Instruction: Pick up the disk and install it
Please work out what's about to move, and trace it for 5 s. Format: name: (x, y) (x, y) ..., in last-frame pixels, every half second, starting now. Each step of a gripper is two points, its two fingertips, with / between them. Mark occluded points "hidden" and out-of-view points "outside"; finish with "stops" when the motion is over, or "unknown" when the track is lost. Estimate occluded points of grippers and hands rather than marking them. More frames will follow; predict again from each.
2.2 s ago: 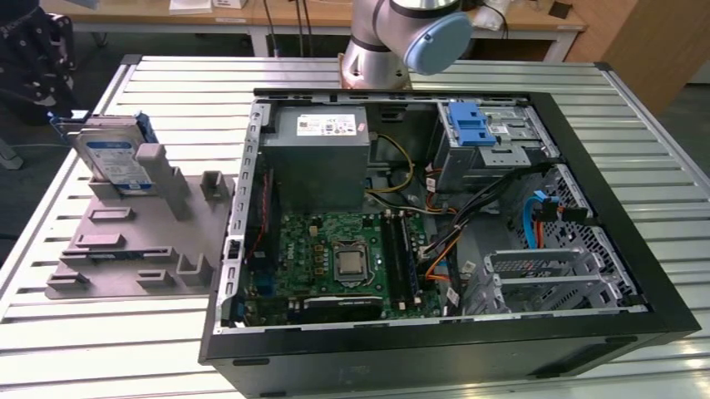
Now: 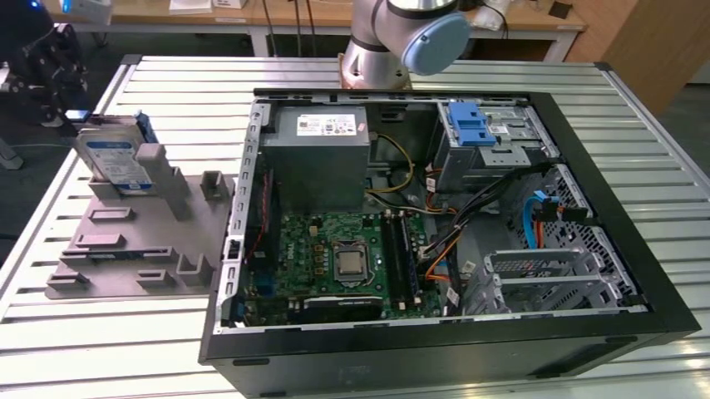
gripper: (88, 109)/(72, 134) (88, 111)/(73, 135) (89, 115)/(76, 135) (91, 118)/(78, 139) (92, 122)/(79, 143) (93, 124)/(80, 144) stops

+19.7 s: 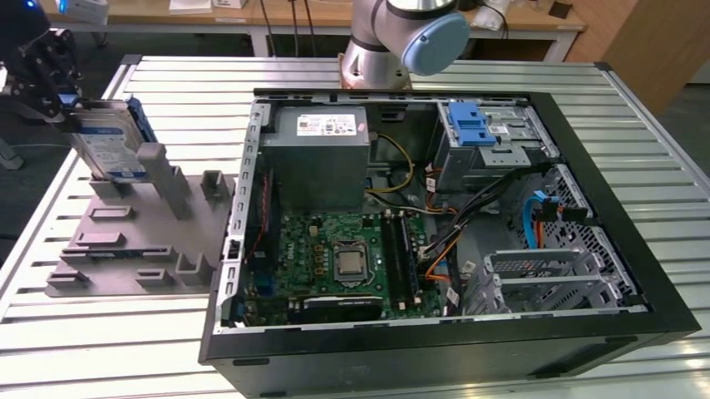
hard disk in blue caddy: (113, 143) (112, 142) (112, 141) (112, 140) (111, 139) (111, 138) (110, 136) (108, 134) (107, 131) stops
gripper: (83, 116)/(74, 129) (83, 115)/(74, 128) (82, 113)/(73, 127) (81, 112)/(72, 126) (80, 111)/(71, 124) (79, 110)/(70, 123) (78, 108)/(69, 121) (76, 105)/(67, 118) (75, 103)/(65, 116) (73, 100)/(64, 114) (72, 98)/(62, 111)

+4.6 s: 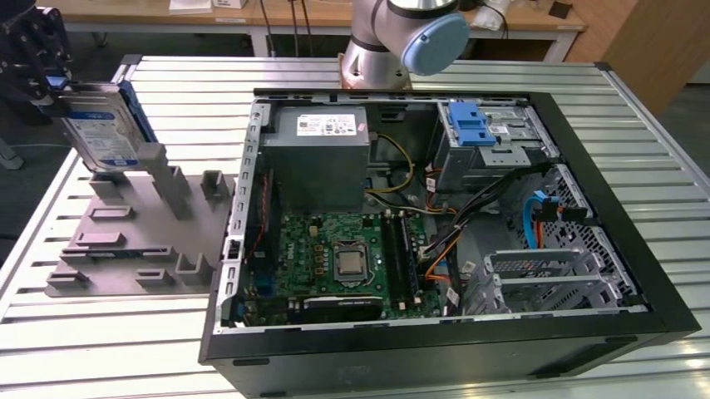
hard disk in blue caddy: (105, 129) (104, 126) (103, 124) (102, 122) (102, 120) (101, 118) (100, 116) (99, 114) (98, 112) stops
gripper: (73, 100)/(63, 113) (72, 97)/(62, 111) (70, 95)/(60, 109) (69, 93)/(59, 107) (67, 91)/(57, 105) (66, 89)/(56, 102) (64, 87)/(54, 100) (63, 84)/(52, 98) (61, 82)/(51, 95) stops

